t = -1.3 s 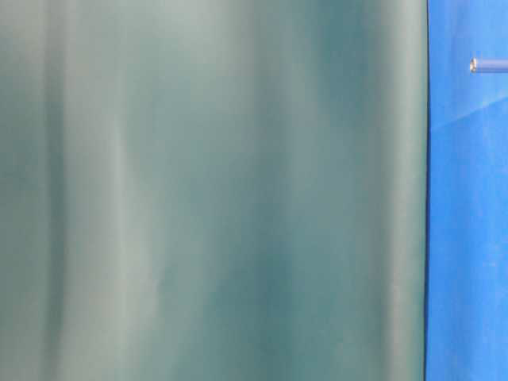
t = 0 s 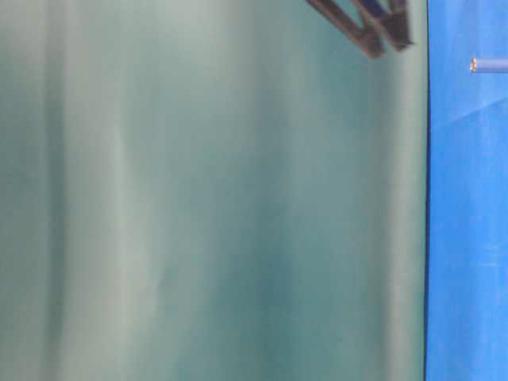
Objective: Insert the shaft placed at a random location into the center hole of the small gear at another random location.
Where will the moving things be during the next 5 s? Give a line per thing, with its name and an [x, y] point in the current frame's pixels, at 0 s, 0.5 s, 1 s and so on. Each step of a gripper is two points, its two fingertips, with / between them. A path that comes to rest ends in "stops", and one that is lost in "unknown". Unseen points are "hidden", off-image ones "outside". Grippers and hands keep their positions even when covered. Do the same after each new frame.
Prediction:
metal shaft: [498, 66] [498, 66] [498, 66] [471, 71] [448, 88] [434, 129] [443, 239] [449, 278] [458, 281] [466, 283] [448, 283]
black robot gripper: [405, 48]/[378, 56] [483, 69]/[450, 67] [487, 73]/[472, 72] [451, 77]/[443, 77] [425, 95]/[419, 95] [410, 136]/[403, 136] [417, 247]/[410, 245] [421, 288]/[414, 286] [430, 291]/[422, 289] [438, 294]/[429, 292] [422, 293]/[414, 291]

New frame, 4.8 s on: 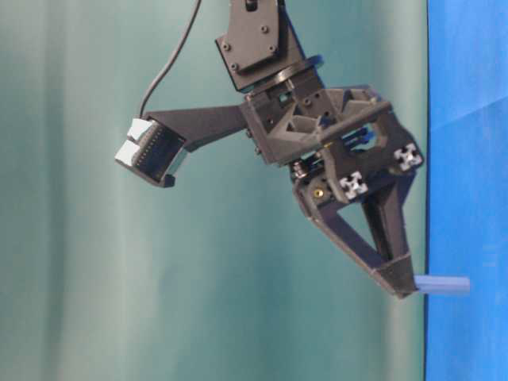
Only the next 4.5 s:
metal shaft: [434, 285] [446, 281] [442, 278] [438, 275] hidden hidden hidden hidden hidden hidden
black robot gripper: [408, 294]/[400, 293] [421, 292]/[412, 290] [417, 289]/[408, 287] [412, 287]/[403, 284] [478, 286]/[465, 283] [506, 289]/[501, 284] [506, 291]/[506, 284] [501, 288]/[491, 269] [390, 240]/[379, 231] [310, 204]/[298, 203]

